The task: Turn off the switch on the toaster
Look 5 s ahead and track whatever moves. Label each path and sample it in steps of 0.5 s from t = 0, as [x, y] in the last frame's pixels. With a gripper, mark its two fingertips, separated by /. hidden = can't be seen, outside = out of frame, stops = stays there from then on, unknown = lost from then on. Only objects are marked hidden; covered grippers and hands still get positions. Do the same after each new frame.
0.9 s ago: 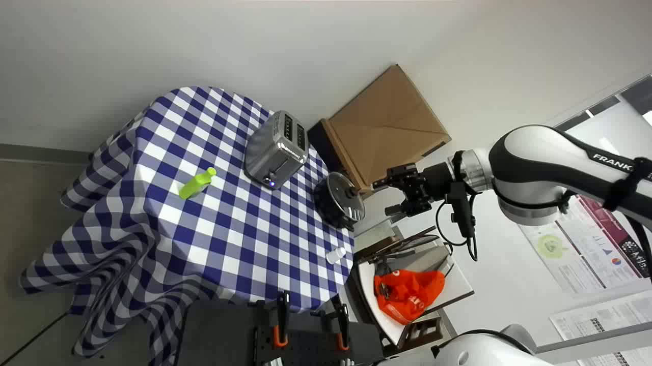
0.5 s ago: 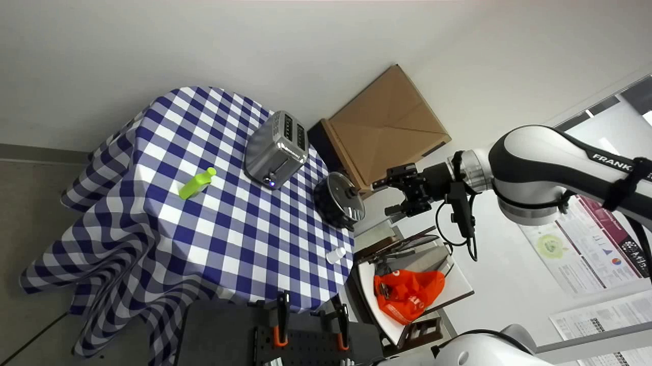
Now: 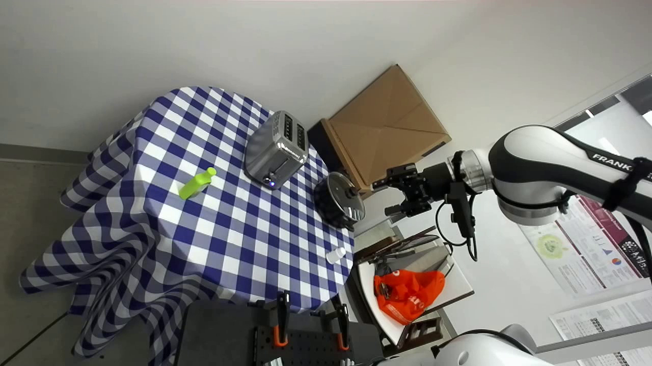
gripper: [385, 212]/[371, 190] [385, 212]/[371, 190] [390, 211]/[376, 189] [382, 205]/[374, 193] [353, 202]/[353, 202] [344, 197]/[343, 197] [341, 192]/[341, 192] [321, 193]/[321, 193] [298, 195]/[298, 195] [288, 198]/[288, 198] [279, 194]/[279, 194]

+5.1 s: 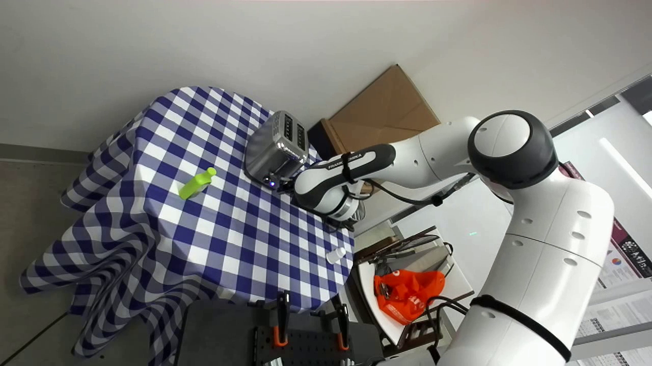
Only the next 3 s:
gripper: [278, 191]/[278, 191] [274, 188]/[274, 188] [271, 185]/[270, 184] [268, 201]/[268, 201] [311, 205]/[311, 205] [343, 200]/[342, 199] [389, 200]/[382, 192]

